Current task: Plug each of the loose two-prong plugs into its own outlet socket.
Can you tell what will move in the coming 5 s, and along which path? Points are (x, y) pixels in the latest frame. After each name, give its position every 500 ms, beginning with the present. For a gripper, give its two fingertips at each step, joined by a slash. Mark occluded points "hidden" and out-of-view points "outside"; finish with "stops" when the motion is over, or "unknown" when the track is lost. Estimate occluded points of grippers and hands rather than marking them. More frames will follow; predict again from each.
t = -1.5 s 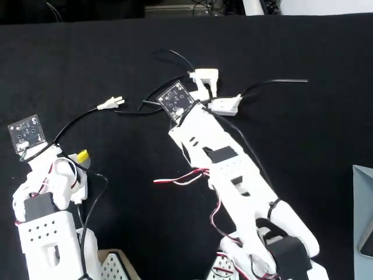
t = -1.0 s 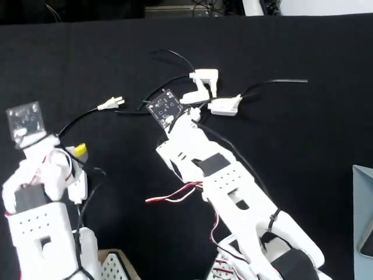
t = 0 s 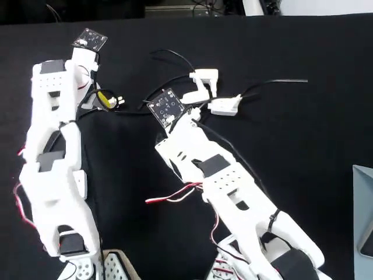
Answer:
white two-prong plug with black cord: (111, 103) hidden hidden hidden hidden hidden (159, 181) hidden hidden hidden hidden
white outlet socket with black cord: (186, 120) (186, 120) (186, 120) (186, 120) (190, 123) (193, 126) stops
white two-prong plug with black cord: hidden hidden hidden (180, 124) (186, 132) (193, 141) (197, 146) stops
left gripper: (112, 109)/(93, 106) (117, 106)/(102, 106) (121, 104)/(110, 105) (126, 101)/(118, 105) (141, 126)/(130, 128) (156, 150)/(142, 151) (153, 166)/(138, 166) (123, 168)/(108, 169) (93, 170)/(79, 172) (75, 171)/(62, 174) (76, 172)/(63, 175)
right gripper: (160, 135)/(178, 123) (172, 128)/(190, 118) (184, 122)/(202, 112) (196, 116)/(214, 107) (211, 111)/(231, 106) (226, 106)/(247, 104) (223, 114)/(243, 113) (195, 142)/(209, 135) (166, 171)/(175, 158) (151, 188)/(156, 173) (154, 187)/(158, 177)

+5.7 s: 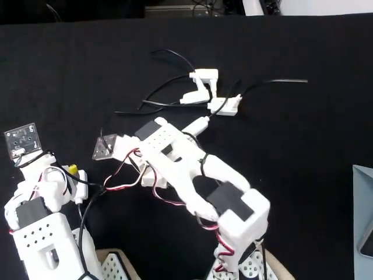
white two-prong plug with black cord: hidden hidden (184, 121) (206, 113) (207, 113) (209, 112) (214, 110) stops
white outlet socket with black cord: (79, 187) (79, 187) (79, 187) (79, 187) (88, 182) (112, 172) (128, 171) (128, 176) (128, 173) (122, 167) (117, 162)
left gripper: (76, 172)/(64, 175) (81, 171)/(64, 174) (94, 177)/(66, 180) (96, 189)/(68, 188) (101, 183)/(82, 180) (125, 172)/(105, 168) (142, 176)/(119, 168) (145, 189)/(121, 176) (140, 178)/(122, 167) (134, 170)/(116, 161) (128, 163)/(109, 156)
right gripper: (153, 184)/(156, 178) (155, 145)/(161, 141) (184, 126)/(191, 123) (205, 118)/(212, 116) (205, 118)/(213, 116) (207, 117)/(215, 115) (212, 116)/(219, 114) stops

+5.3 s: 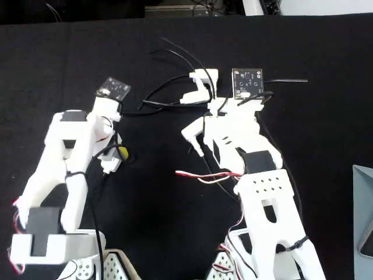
white two-prong plug with black cord: (214, 110) (214, 111) (214, 111) (203, 114) (172, 132) (148, 153) (141, 157) (141, 162) (144, 167) (148, 162) (151, 157)
white outlet socket with black cord: (113, 158) (125, 162) (137, 165) (145, 167) stops
left gripper: (125, 159)/(105, 153) (134, 160)/(116, 154) (144, 162)/(126, 155) (140, 156)/(121, 153) (124, 142)/(100, 146) (122, 136)/(94, 141) (127, 137)/(96, 139) (132, 144)/(102, 144) (139, 150)/(108, 144) (122, 143)/(88, 143) (104, 137)/(71, 144)
right gripper: (212, 116)/(219, 114) (212, 116)/(219, 114) (212, 116)/(219, 115) (200, 120)/(208, 117) (170, 138)/(178, 134) (147, 159)/(154, 154) (139, 162)/(146, 156) (138, 167)/(146, 160) (140, 171)/(147, 164) (143, 165)/(151, 159) (147, 161)/(154, 155)

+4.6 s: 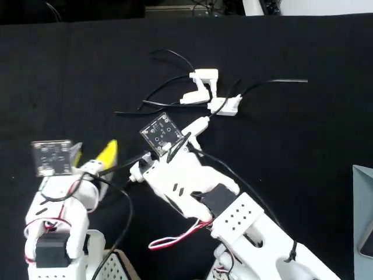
white two-prong plug with black cord: (149, 160) (152, 157) (153, 154) (152, 157) (153, 163) hidden hidden (173, 125) stops
white outlet socket with black cord: (145, 167) (145, 167) (144, 168) (144, 171) (147, 169) (154, 155) (162, 141) (166, 133) stops
left gripper: (115, 140)/(82, 143) (101, 136)/(69, 144) (101, 136)/(69, 144) (101, 136)/(69, 144) (101, 137)/(69, 144) (102, 137)/(69, 144) (102, 137)/(69, 145) (100, 134)/(66, 142) (75, 145)/(64, 148) (81, 161)/(74, 161) (90, 171)/(83, 171)
right gripper: (144, 163)/(152, 157) (147, 161)/(155, 155) (149, 158)/(157, 151) (148, 161)/(156, 155) (151, 163)/(159, 157) (159, 150)/(167, 143) (167, 137)/(175, 130) (171, 127)/(184, 118) (189, 140)/(208, 132) (197, 156)/(212, 151) (206, 175)/(214, 172)

